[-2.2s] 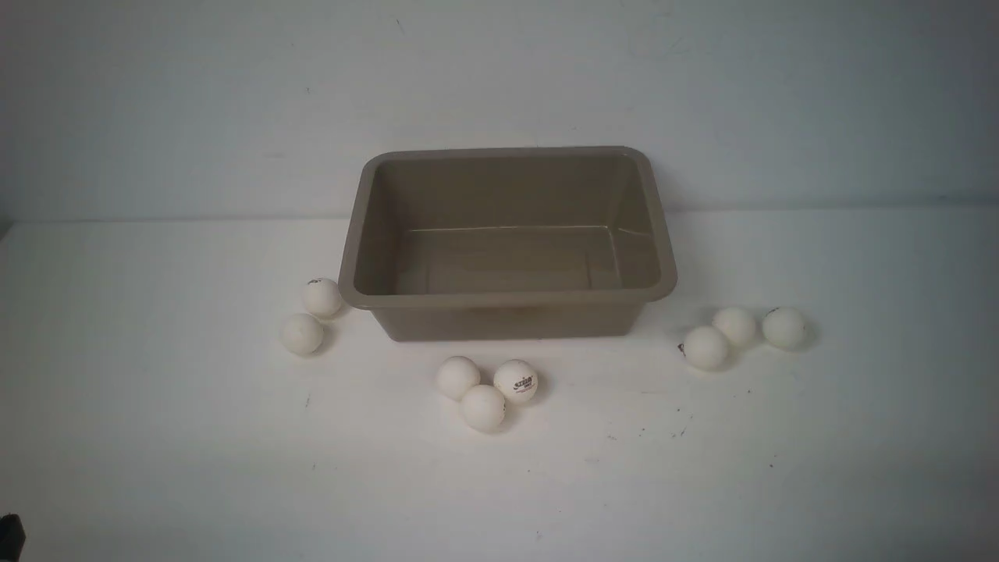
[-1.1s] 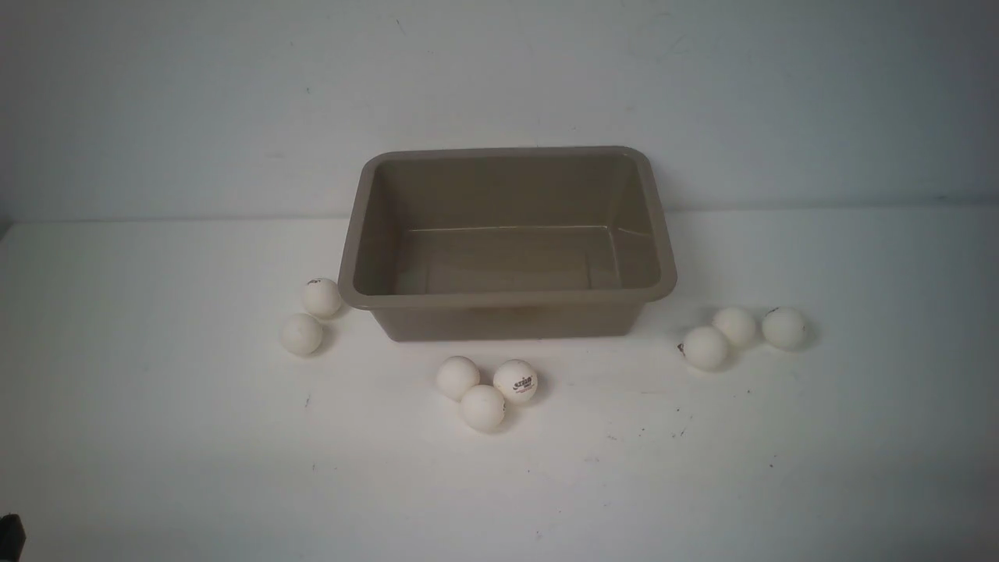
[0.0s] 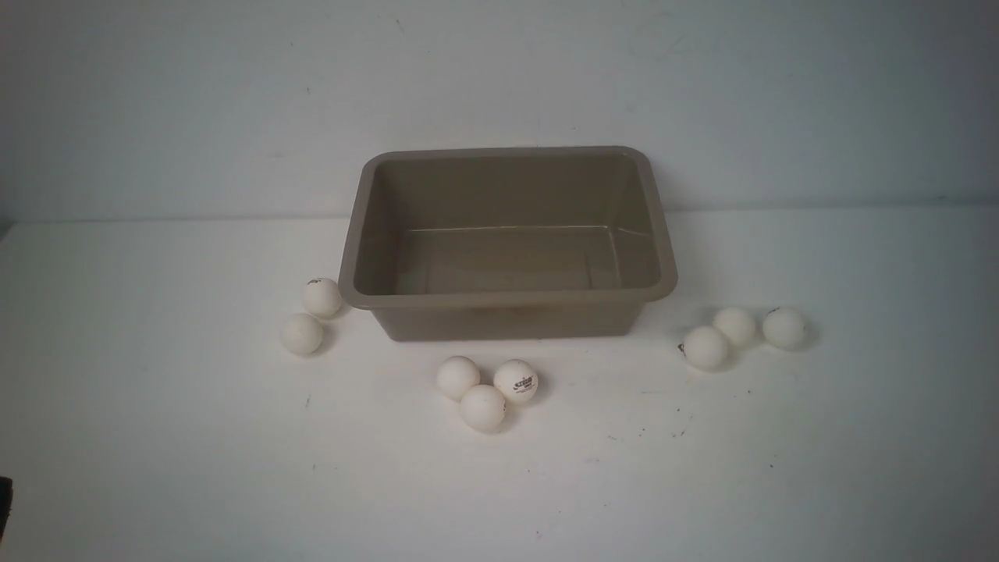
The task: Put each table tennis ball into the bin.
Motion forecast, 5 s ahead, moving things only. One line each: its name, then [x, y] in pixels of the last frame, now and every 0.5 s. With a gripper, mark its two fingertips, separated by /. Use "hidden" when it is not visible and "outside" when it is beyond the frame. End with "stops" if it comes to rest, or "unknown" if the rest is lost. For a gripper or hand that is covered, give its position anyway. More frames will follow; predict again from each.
white table tennis ball: [785, 328] [785, 328] [785, 328] [785, 328] [785, 328] [785, 328] [785, 328] [785, 328] [785, 328] [804, 299] [687, 241]
robot's left gripper: outside outside outside [17, 350]/[17, 350] [125, 372]/[125, 372] [139, 367]/[139, 367] stops
robot's right gripper: outside outside outside [989, 239]/[990, 239] [854, 256]/[854, 255] [800, 261]/[828, 237] [787, 308]/[836, 268] [771, 340]/[812, 306] [766, 349]/[805, 315] [777, 340]/[801, 318] [656, 170]/[685, 151]

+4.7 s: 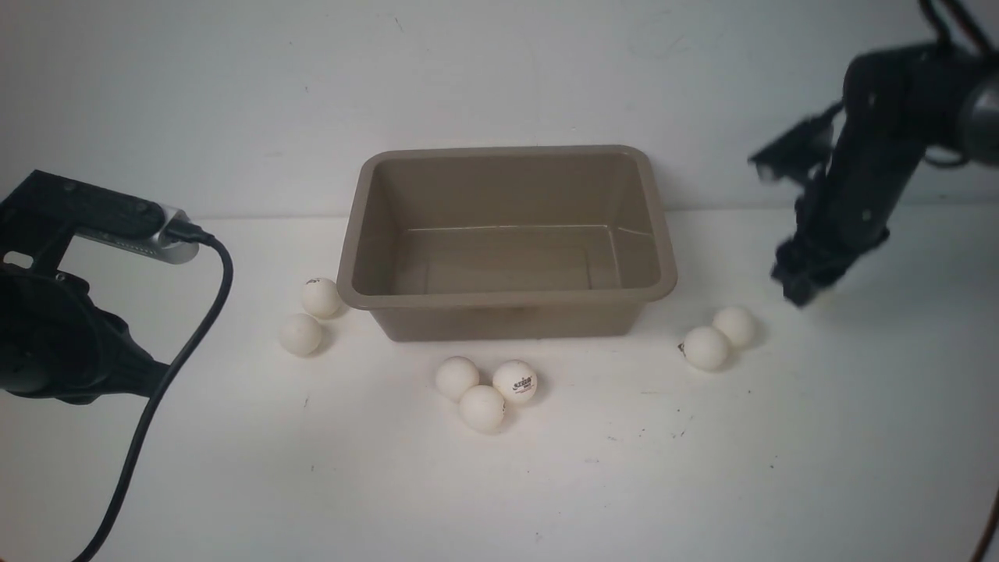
white table tennis ball: [812, 287] [604, 211] [573, 275] [546, 303] [532, 302] [534, 301] [540, 301] stops
robot's right gripper: [795, 301]/[821, 279] [573, 235]/[598, 212] [553, 283]/[584, 252] [683, 129]/[736, 88] [744, 299]/[793, 263] [702, 327]/[749, 296] [683, 356]/[721, 323] [684, 364]/[722, 331] [684, 357]/[716, 329] [684, 377]/[715, 349] [690, 383]/[716, 361]

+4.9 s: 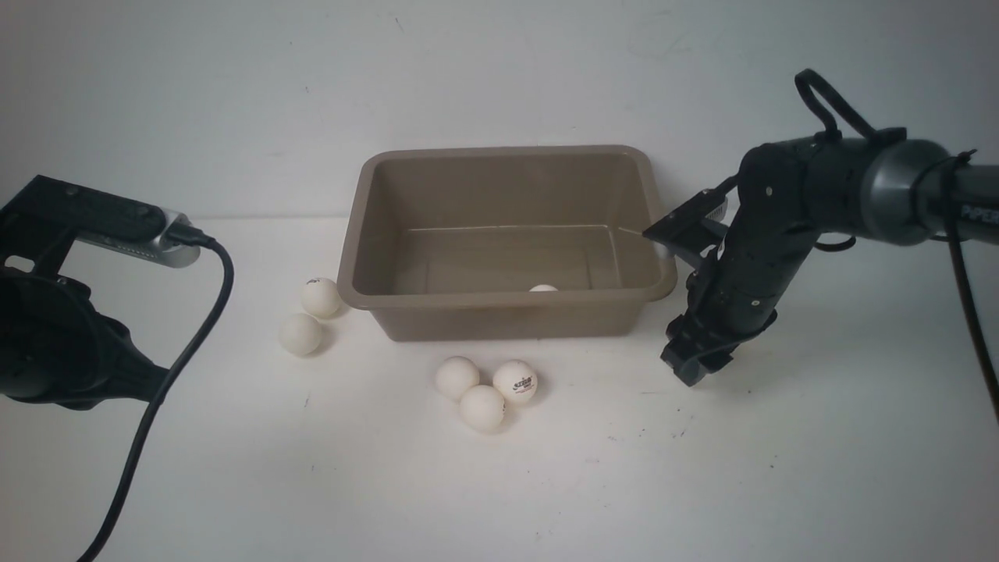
white table tennis ball: [543, 301] [543, 301] [523, 302] [502, 304] [473, 306] [448, 308] hidden [466, 306] [475, 304] [467, 304] [464, 304]
robot's right gripper: [686, 374]/[712, 351] [671, 292]/[701, 272] [567, 280]/[590, 253] [584, 220]/[624, 177] [732, 210]/[784, 175] [722, 294]/[768, 261] [715, 322]/[758, 289] [711, 344]/[745, 317] [749, 297]/[778, 273] [620, 219]/[649, 197] [590, 235]/[620, 213]

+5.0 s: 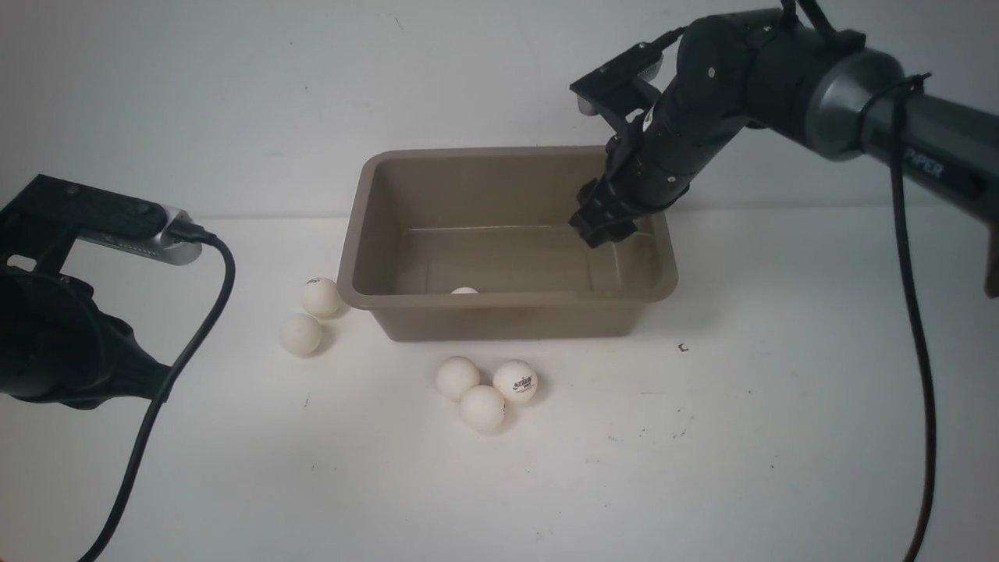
white table tennis ball: hidden [517, 229] [459, 228] [414, 226] [414, 226] [414, 226] [414, 226] [414, 226] [414, 226] [414, 226] hidden
white table tennis ball: hidden [607, 284] [605, 258] [602, 237] stops
robot's left gripper: [146, 374]/[146, 374] [146, 374]/[146, 374] [123, 242]/[130, 244] [175, 285]/[226, 296] [280, 292]/[324, 307] [271, 309]/[315, 327] [278, 326]/[321, 344] [290, 322]/[321, 332] [252, 240]/[289, 252] [403, 210]/[433, 231] [405, 201]/[439, 237]
robot's right gripper: [590, 235]/[620, 213] [606, 196]/[641, 167] [720, 72]/[721, 71] [898, 71]/[898, 71] [967, 207]/[968, 206] [986, 200]/[986, 200] [986, 200]/[986, 200] [984, 194]/[984, 194] [982, 187]/[982, 186] stops

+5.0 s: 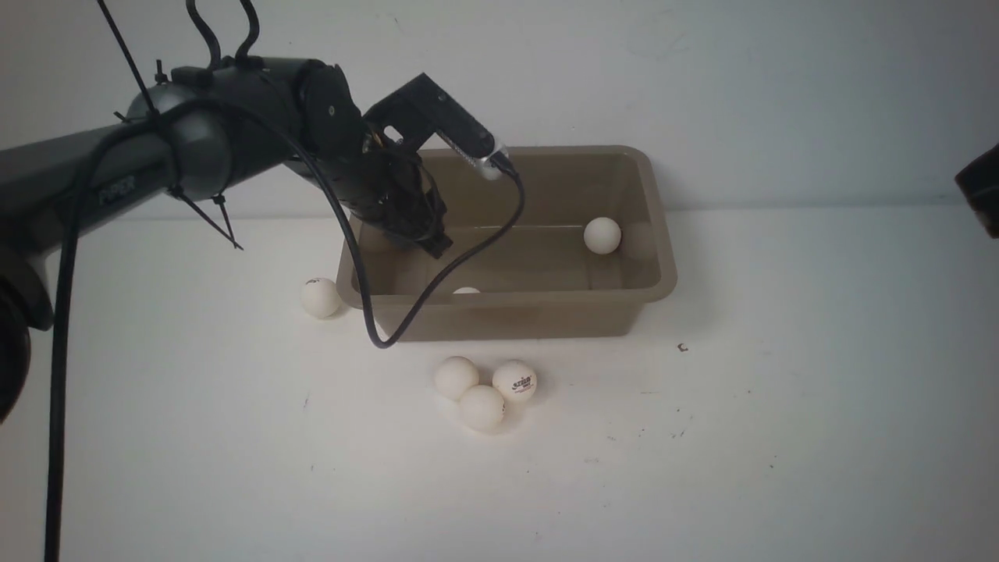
white table tennis ball: [467, 304] [467, 304] [467, 304] [467, 304] [467, 304] [467, 304] [470, 306] [473, 306] [475, 306] [475, 306] [523, 297]
white table tennis ball: hidden [414, 226] [414, 226] [414, 226] [414, 226] [414, 226] [418, 228] [427, 228] [444, 229] [465, 229] [495, 231]
white table tennis ball: [602, 236] [602, 237] [604, 245] [600, 262] [599, 272] [596, 261] stops
white table tennis ball: hidden [442, 267] [468, 257] [506, 259] [540, 268] [560, 270] [549, 262] [535, 252] [529, 248] [528, 248] [535, 251]
white table tennis ball: [322, 298] [322, 298] [322, 298] [322, 298] [322, 298] [322, 298] [328, 301] hidden hidden hidden [423, 259]
robot's left gripper: [405, 201]/[439, 237] [241, 120]/[271, 169] [233, 157]/[267, 176] [253, 218]/[287, 229] [284, 254]/[319, 266] [287, 273]/[322, 283] [323, 291]/[357, 303] [306, 285]/[331, 295] [325, 168]/[355, 184] [438, 218]/[463, 242] [412, 203]/[450, 237]
robot's right gripper: [981, 184]/[981, 184] [982, 183]/[982, 183] [971, 179]/[971, 178] [970, 179]/[970, 179] [953, 190]/[954, 190] [952, 186]/[952, 186] [952, 186]/[952, 186] [952, 185]/[952, 185] [952, 185]/[952, 185] [952, 195]/[952, 195] [948, 200]/[948, 200]

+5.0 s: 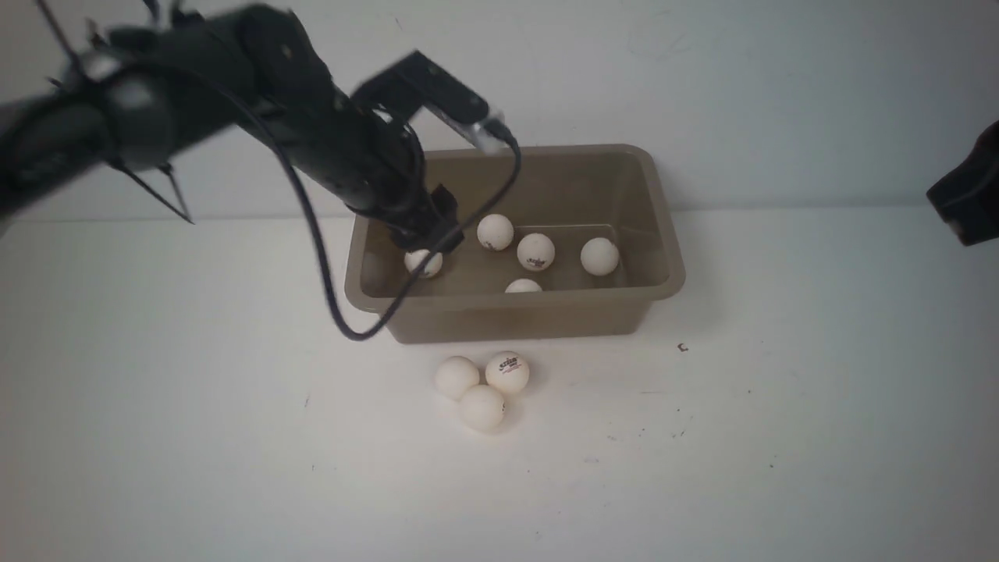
white table tennis ball: [523, 297] [544, 282] [549, 277] [542, 277] [533, 276] [525, 274] [517, 272] stops
white table tennis ball: [495, 231] [519, 229] [535, 228] [543, 228] [550, 229] stops
white table tennis ball: [423, 259] [419, 237] [417, 228] stops
robot's left gripper: [412, 203]/[450, 237] [334, 312]/[376, 349] [296, 399]/[337, 447] [373, 359]/[420, 385] [459, 414]/[499, 438] [473, 380]/[511, 406] [468, 385]/[504, 412] [466, 378]/[501, 406] [464, 404]/[497, 431] [461, 408]/[499, 439] [463, 409]/[503, 438]
robot's right gripper: [948, 200]/[948, 200] [942, 201]/[942, 201] [794, 279]/[794, 279] [776, 286]/[776, 286] [777, 287]/[777, 287] stops

